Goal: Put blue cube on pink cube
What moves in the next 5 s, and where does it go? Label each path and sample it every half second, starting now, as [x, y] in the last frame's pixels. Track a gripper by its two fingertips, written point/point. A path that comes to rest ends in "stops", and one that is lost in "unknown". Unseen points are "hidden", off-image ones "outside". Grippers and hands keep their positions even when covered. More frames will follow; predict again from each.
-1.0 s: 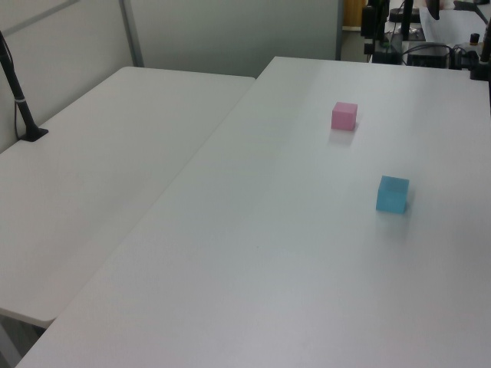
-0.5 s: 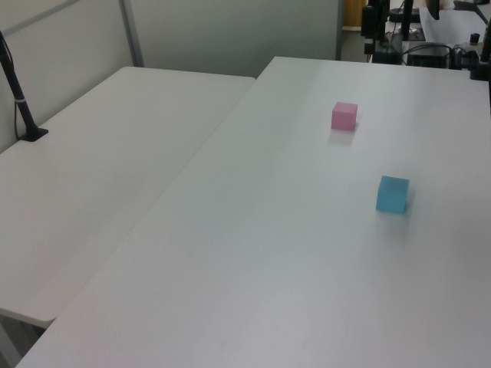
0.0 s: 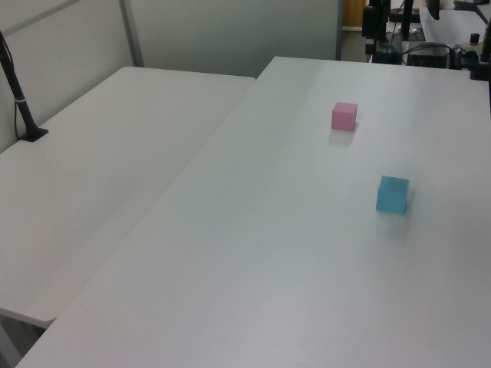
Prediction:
blue cube: [393, 195] [393, 195] [393, 195] [393, 195] [393, 195] [393, 195] [390, 189] [390, 141] [387, 102] [378, 85] [363, 70]
gripper: [380, 41]/[371, 54] [405, 49]/[399, 64] [422, 86]/[422, 103] [410, 152]/[407, 172] [399, 172]/[393, 195] [395, 186]/[391, 205] [392, 187]/[389, 202] [392, 137]/[388, 151] [390, 93]/[385, 107] [380, 81]/[375, 93] [367, 66]/[361, 76]

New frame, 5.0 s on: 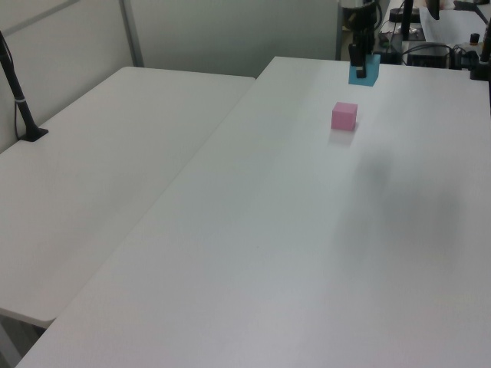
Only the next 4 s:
blue cube: [364, 70] [352, 71] [347, 85] [346, 95] stops
gripper: [367, 67]/[362, 77] [355, 67]/[349, 77] [350, 82]/[344, 92] [349, 92]/[343, 101] [350, 95]/[344, 104] [350, 93]/[344, 104] [350, 87]/[341, 102] [349, 55]/[339, 70] [348, 45]/[335, 59]

